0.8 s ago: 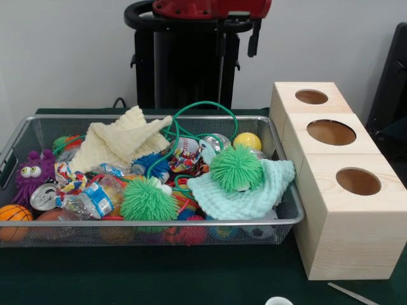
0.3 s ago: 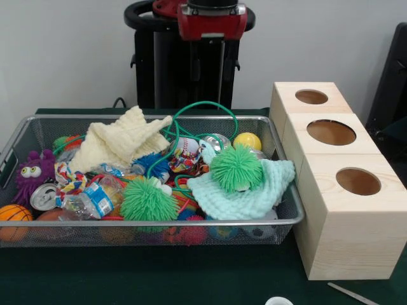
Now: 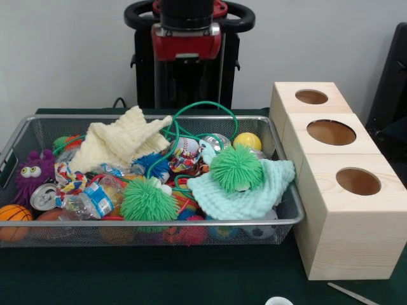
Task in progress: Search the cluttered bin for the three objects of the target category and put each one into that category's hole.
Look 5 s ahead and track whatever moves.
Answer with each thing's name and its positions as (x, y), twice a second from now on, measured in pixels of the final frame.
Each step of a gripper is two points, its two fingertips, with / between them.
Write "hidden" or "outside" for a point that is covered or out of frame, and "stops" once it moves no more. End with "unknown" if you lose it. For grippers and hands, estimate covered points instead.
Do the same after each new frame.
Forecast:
gripper: (203, 93)/(179, 94) (166, 131)/(143, 133) (165, 143)/(143, 147) (168, 140)/(146, 143) (178, 134)/(155, 137) (185, 141)/(163, 144) (190, 142)/(169, 147) (200, 134)/(181, 140) (202, 129)/(183, 135) (191, 106)/(170, 110) (200, 106)/(179, 110)

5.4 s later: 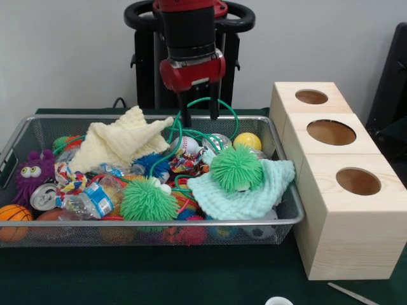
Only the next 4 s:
multicolored braided rope toy: (187, 162) (187, 162) (187, 162) (187, 163) (187, 163) (185, 163) (180, 155) (177, 152) (181, 148)
gripper: (211, 120)/(192, 126) (216, 131)/(200, 139) (216, 134)/(203, 143) (200, 142)/(187, 151) (203, 154)/(190, 164) (196, 157)/(184, 168) (177, 150)/(165, 161) (170, 157)/(169, 157) (171, 156)/(170, 157)

